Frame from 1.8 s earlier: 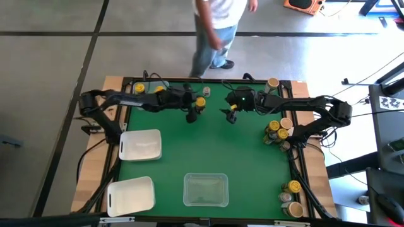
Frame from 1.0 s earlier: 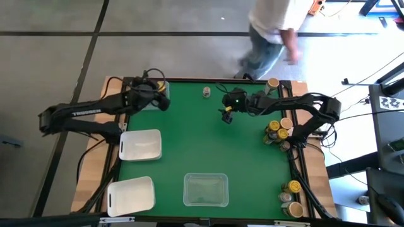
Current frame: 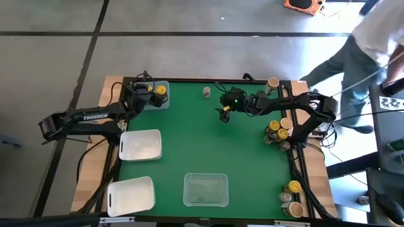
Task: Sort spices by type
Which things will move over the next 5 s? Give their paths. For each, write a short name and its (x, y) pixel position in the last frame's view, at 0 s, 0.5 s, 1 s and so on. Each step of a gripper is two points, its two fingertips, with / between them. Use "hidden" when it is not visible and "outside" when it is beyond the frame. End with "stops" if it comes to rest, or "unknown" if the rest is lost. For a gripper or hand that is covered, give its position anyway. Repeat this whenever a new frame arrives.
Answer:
black-lidded spice jar: (270, 137) (270, 137) (270, 137) (270, 137) (270, 137) (270, 137) (270, 137) (270, 138) (270, 140) (265, 166) (262, 172)
small silver-lidded shaker: (284, 146) (284, 146) (284, 146) (284, 146) (284, 146) (284, 146) (284, 146) (284, 146) (284, 146) (280, 153) (280, 154)
robot's left gripper: (145, 86)/(153, 89) (143, 86)/(153, 88) (147, 78)/(157, 84) (177, 94)/(181, 105) (187, 108)/(190, 118) stops
robot's right gripper: (215, 108)/(220, 98) (215, 108)/(220, 98) (215, 109)/(219, 98) (219, 108)/(223, 98) (252, 114)/(259, 105) (267, 129)/(275, 123) (276, 128)/(277, 128) (274, 126)/(274, 126) (263, 121)/(264, 121) (259, 117)/(259, 117) (261, 127)/(267, 123)

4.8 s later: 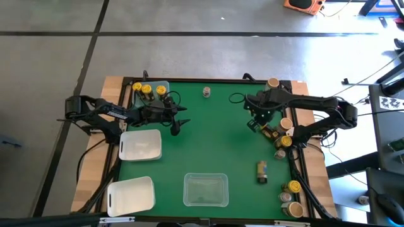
yellow-lidded spice jar: (269, 132) (269, 132) (269, 132) (262, 130) (258, 129) (258, 130) (256, 128) (241, 122) (218, 114) (206, 112) (208, 113)
robot's right gripper: (260, 123)/(262, 121) (261, 131)/(270, 124) (260, 132)/(267, 126) (255, 128)/(260, 123) (246, 123)/(247, 121) (254, 129)/(262, 121) (254, 132)/(260, 125) (223, 118)/(227, 111) (204, 112)/(207, 105) (201, 116)/(204, 108) (205, 116)/(209, 105)

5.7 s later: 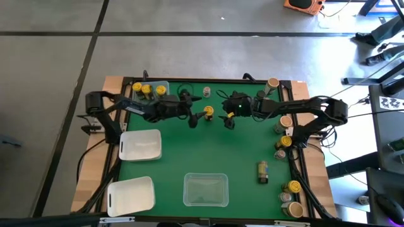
yellow-lidded spice jar: (208, 113) (208, 113) (208, 113) (206, 109) (192, 102) (166, 97) (158, 96) (155, 97) (157, 98) (159, 100) (161, 101)
robot's left gripper: (203, 99)/(208, 112) (209, 102)/(213, 115) (211, 104)/(214, 116) (210, 103)/(212, 111) (193, 94)/(198, 102) (165, 90)/(172, 96) (156, 90)/(164, 94) (154, 90)/(161, 94) (157, 92)/(164, 96) (160, 94)/(166, 99) (160, 94)/(167, 100)

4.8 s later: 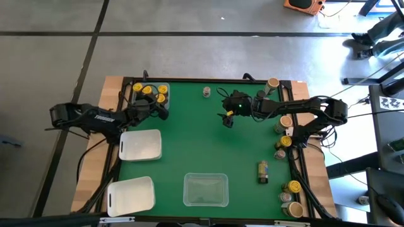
robot's left gripper: (160, 95)/(167, 100) (159, 94)/(167, 99) (158, 90)/(167, 97) (165, 88)/(173, 96) (176, 103)/(181, 113) stops
robot's right gripper: (217, 113)/(222, 101) (217, 113)/(222, 101) (217, 113)/(222, 101) (216, 114)/(220, 102) (222, 120)/(226, 108) (253, 131)/(262, 120) (268, 142)/(274, 130) (278, 144)/(284, 131) (282, 147)/(287, 134) stops

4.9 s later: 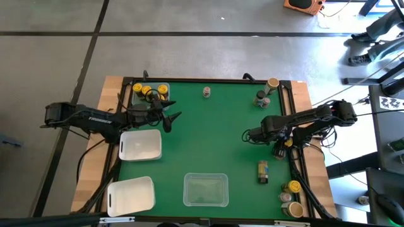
yellow-lidded spice jar: (284, 143) hidden hidden hidden (245, 127) (242, 127) stops
robot's left gripper: (176, 102)/(181, 112) (176, 103)/(181, 113) (179, 103)/(184, 113) (185, 106)/(189, 115) (185, 106)/(189, 116) (185, 106)/(189, 116) (185, 106)/(189, 116) (198, 107)/(201, 117) (221, 110)/(222, 120) (238, 117)/(238, 128) (244, 114)/(244, 126)
robot's right gripper: (285, 146)/(287, 137) (265, 137)/(268, 128) (253, 131)/(254, 122) (245, 124)/(247, 114) (245, 131)/(246, 121) (242, 132)/(244, 120) (243, 127)/(247, 115) (250, 123)/(256, 112) (246, 119)/(252, 107) stops

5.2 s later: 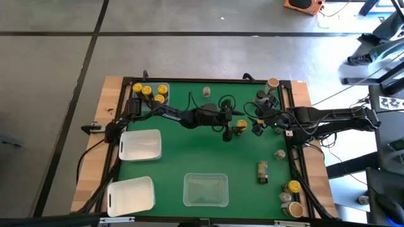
yellow-lidded spice jar: (240, 127) (240, 127) (240, 127) (240, 127) (240, 127) (240, 126) (221, 114) (196, 102) (168, 99) (146, 97) (147, 99)
robot's left gripper: (245, 115)/(245, 126) (246, 117)/(246, 128) (245, 115)/(246, 131) (244, 117)/(244, 133) (243, 118)/(244, 133) (244, 120)/(245, 128) (234, 111)/(234, 120) (190, 90)/(196, 98) (144, 87)/(153, 90) (138, 91)/(147, 94) (136, 94)/(148, 97)

